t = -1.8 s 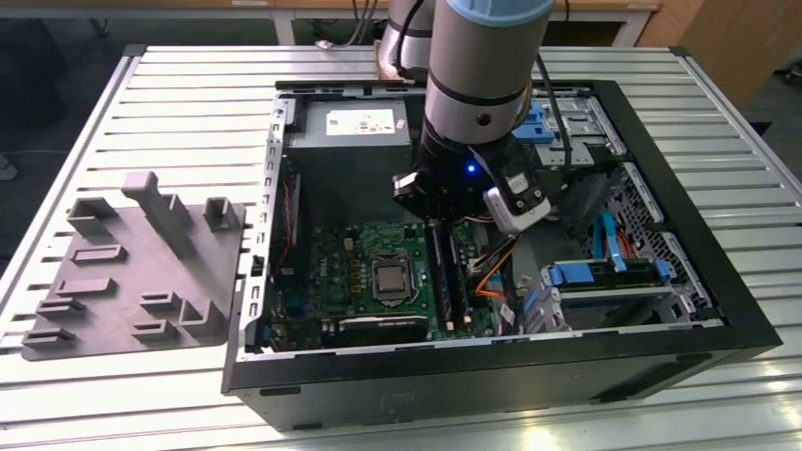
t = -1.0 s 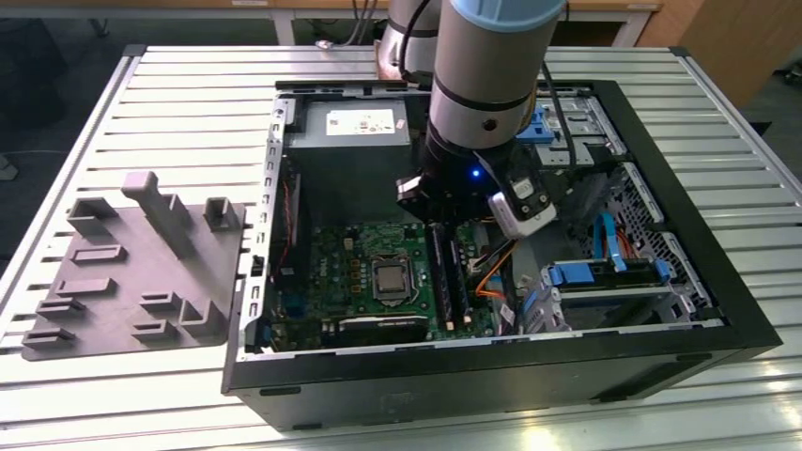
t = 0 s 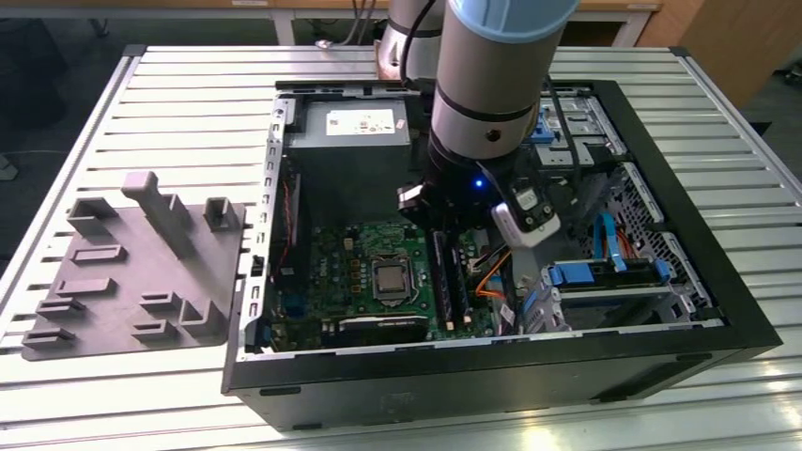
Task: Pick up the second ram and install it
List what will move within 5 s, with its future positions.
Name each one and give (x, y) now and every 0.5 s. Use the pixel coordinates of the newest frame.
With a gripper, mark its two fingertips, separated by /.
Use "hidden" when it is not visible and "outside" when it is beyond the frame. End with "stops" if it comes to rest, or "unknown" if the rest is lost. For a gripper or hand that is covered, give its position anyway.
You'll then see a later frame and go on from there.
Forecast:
gripper: (449, 239)/(448, 239) (449, 243)/(449, 243) (450, 247)/(450, 247) (451, 251)/(450, 251) (452, 256)/(451, 256) (453, 261)/(452, 261) (453, 267)/(452, 267) (451, 270)/(450, 271) (451, 278)/(451, 278) stops

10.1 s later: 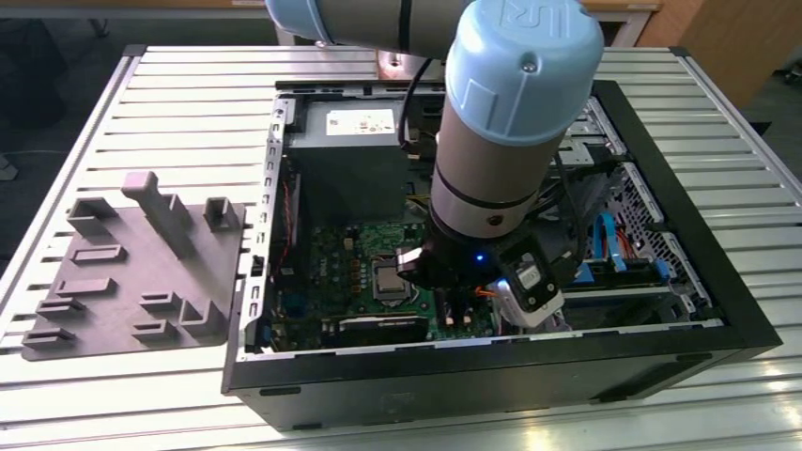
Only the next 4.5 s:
gripper: (449, 293)/(448, 293) (449, 293)/(448, 293) (450, 289)/(449, 289) (451, 284)/(451, 284) (453, 280)/(452, 280) (453, 278)/(453, 278) (453, 276)/(452, 276) (451, 267)/(450, 267) (449, 260)/(448, 260) (447, 251)/(447, 251)

